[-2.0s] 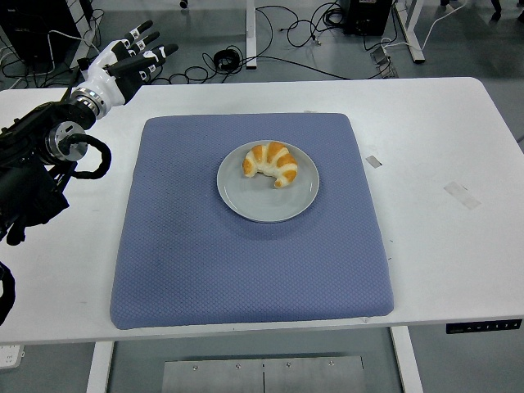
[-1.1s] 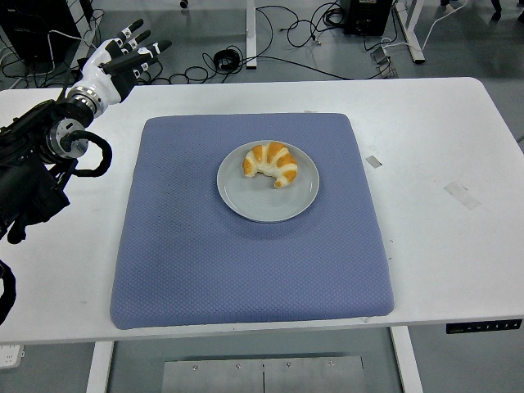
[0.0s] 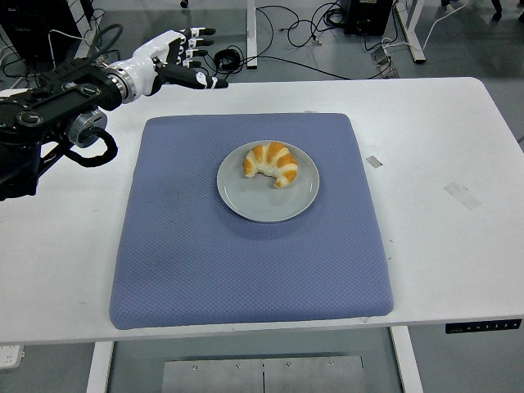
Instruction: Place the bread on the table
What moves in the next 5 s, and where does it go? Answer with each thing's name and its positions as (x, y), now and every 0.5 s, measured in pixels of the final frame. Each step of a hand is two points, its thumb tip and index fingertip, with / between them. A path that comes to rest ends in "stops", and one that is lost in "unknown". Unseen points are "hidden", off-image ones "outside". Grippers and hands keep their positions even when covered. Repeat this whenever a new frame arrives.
black and white robot hand: (227, 84)/(215, 31) (238, 146)/(251, 85) (267, 174)/(290, 117) (271, 179)/(294, 124) (262, 177)/(284, 128) (260, 166)/(282, 119) (266, 170)/(292, 119) (269, 177)/(297, 130) (268, 176)/(293, 139) (267, 178)/(291, 143) (264, 162)/(280, 146)

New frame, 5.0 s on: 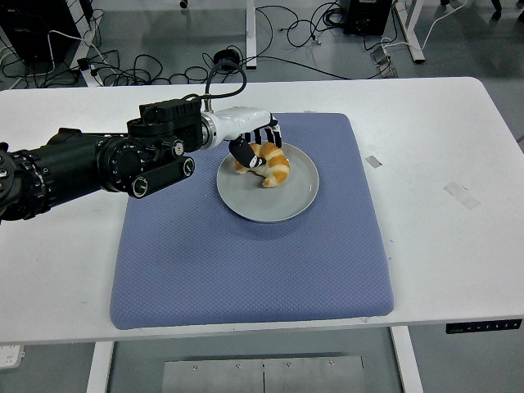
golden croissant bread: (266, 164) (269, 144) (237, 126) (209, 132) (209, 131) (202, 123) (194, 117) stops
black and white robot hand: (264, 162)/(280, 146) (269, 143)/(285, 130) (229, 117)/(243, 107) (191, 115)/(206, 109) (195, 113)/(209, 108) (194, 105)/(208, 101) (195, 108)/(209, 90) (199, 116)/(210, 51) (192, 94)/(186, 31) (170, 63)/(144, 11) (169, 54)/(134, 23)

